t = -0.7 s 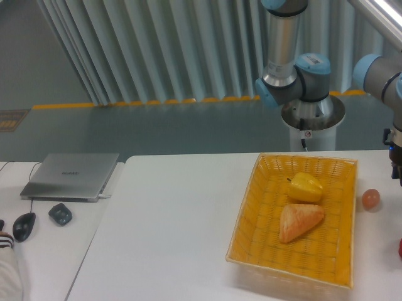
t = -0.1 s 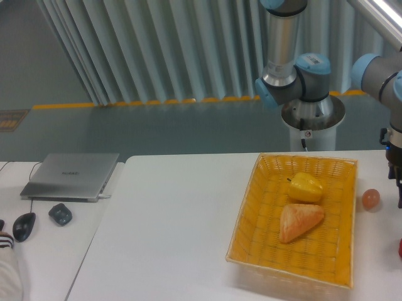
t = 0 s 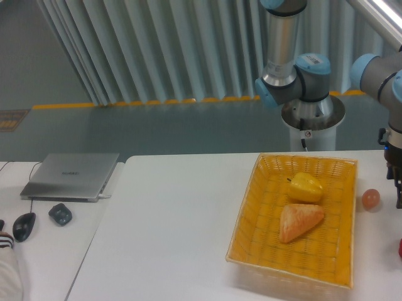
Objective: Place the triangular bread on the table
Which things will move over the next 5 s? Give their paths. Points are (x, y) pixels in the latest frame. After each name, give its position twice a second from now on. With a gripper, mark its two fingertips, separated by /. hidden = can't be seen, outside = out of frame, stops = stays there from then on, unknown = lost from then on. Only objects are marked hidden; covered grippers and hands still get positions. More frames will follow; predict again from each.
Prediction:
triangular bread: (300, 222) (300, 222) (300, 222) (300, 222) (300, 222) (302, 224) (305, 227) (307, 226) (326, 214) (381, 193) hidden
yellow woven basket: (298, 219) (298, 219) (298, 219) (298, 219) (298, 219) (300, 221) (303, 223) stops
gripper: outside/(394, 179) (374, 211)/(356, 186) (350, 205)/(328, 183) (314, 212)/(292, 191) (306, 222)/(289, 200) (308, 232)/(292, 209) (303, 225)/(300, 220) (302, 219)/(302, 219) (314, 205)/(314, 205) (394, 179)/(394, 179) outside

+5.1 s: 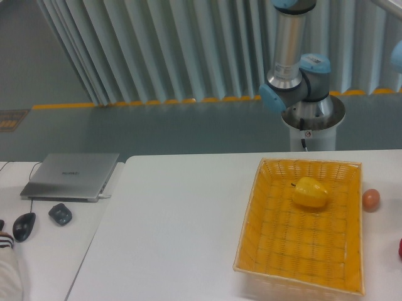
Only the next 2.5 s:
gripper: outside outside outside outside outside/(396, 169) (399, 204)/(388, 176)

